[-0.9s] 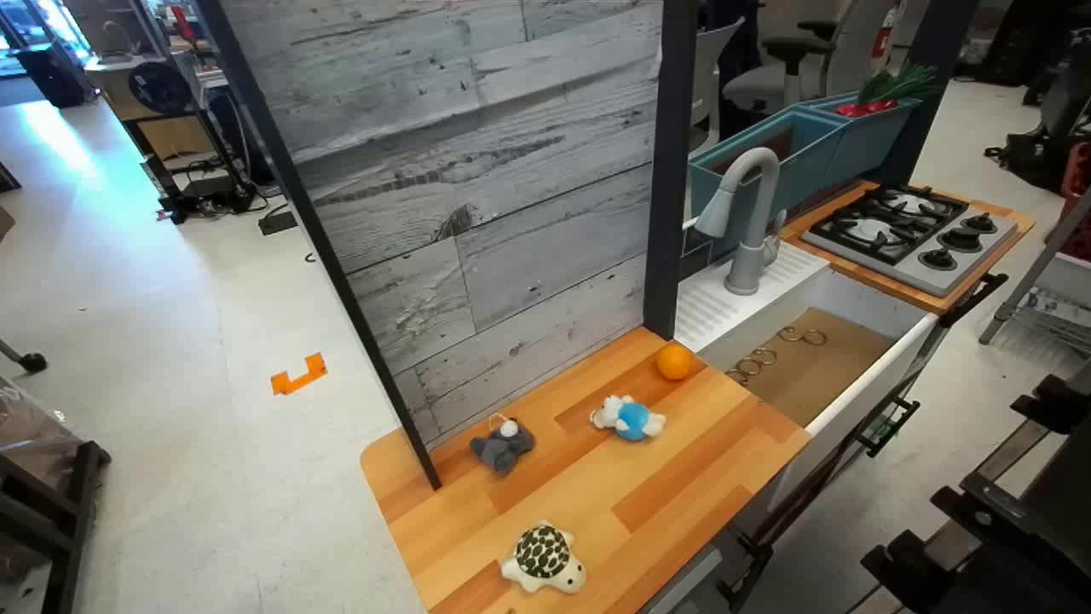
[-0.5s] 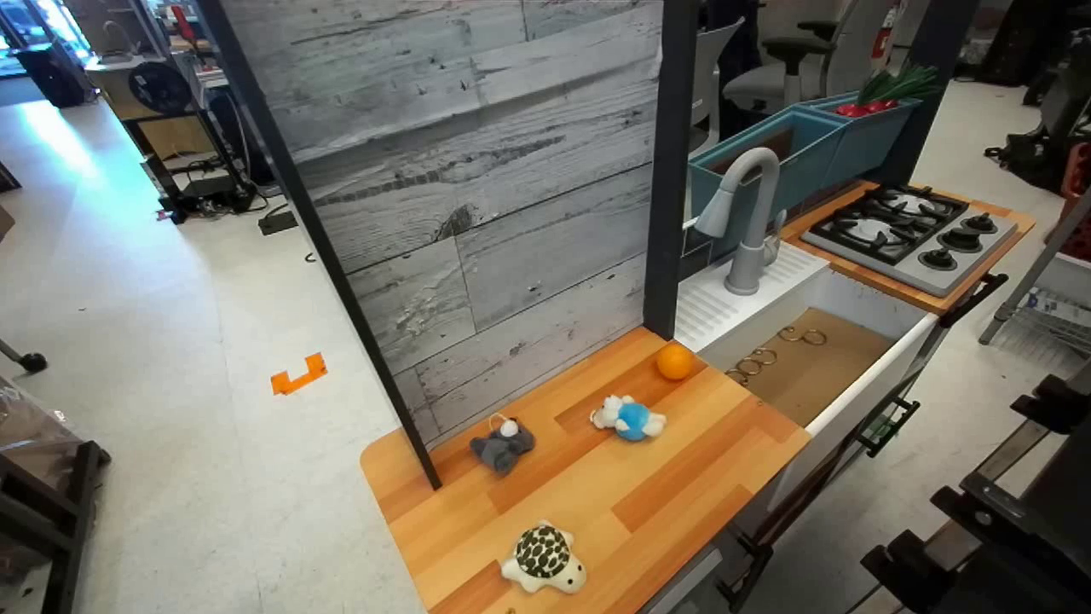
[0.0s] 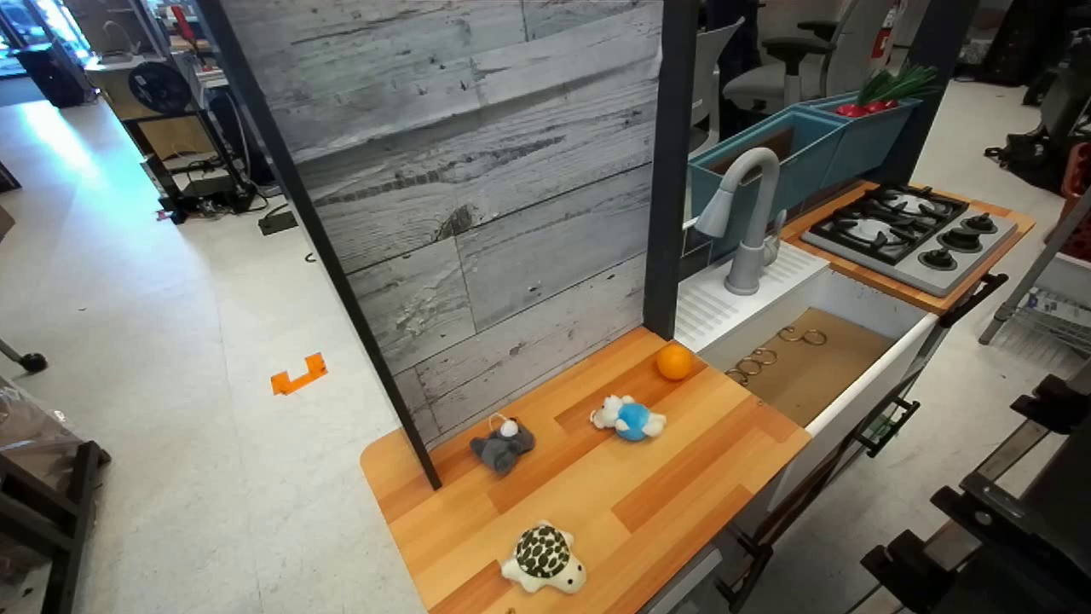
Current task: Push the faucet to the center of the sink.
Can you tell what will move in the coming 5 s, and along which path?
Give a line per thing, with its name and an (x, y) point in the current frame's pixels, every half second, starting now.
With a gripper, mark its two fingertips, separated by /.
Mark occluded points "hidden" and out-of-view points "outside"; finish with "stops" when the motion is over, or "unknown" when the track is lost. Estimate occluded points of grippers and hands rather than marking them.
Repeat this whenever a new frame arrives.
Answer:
gripper: outside outside outside outside (1003, 166)/(888, 203) (867, 199)/(779, 220) (798, 209)/(724, 228) (776, 204)/(708, 224) (763, 197)/(699, 217) (757, 196)/(694, 214) (767, 189)/(703, 206)

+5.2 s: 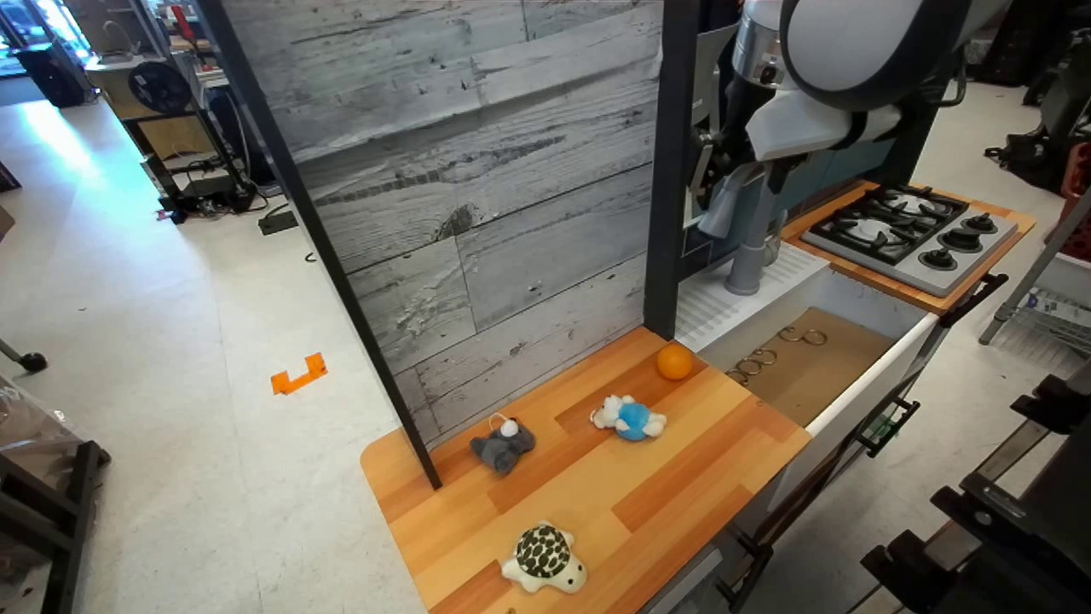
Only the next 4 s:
gray toy faucet: (745, 217) (745, 218) (747, 218) (756, 222) (766, 219) (777, 217) stops
gripper: (769, 189)/(705, 205) (771, 195)/(706, 209) (773, 200)/(707, 215) (807, 224)/(738, 242) (869, 240)/(795, 262) (895, 231)/(819, 252) (954, 199)/(867, 219) (1068, 160)/(964, 198) outside/(997, 190)

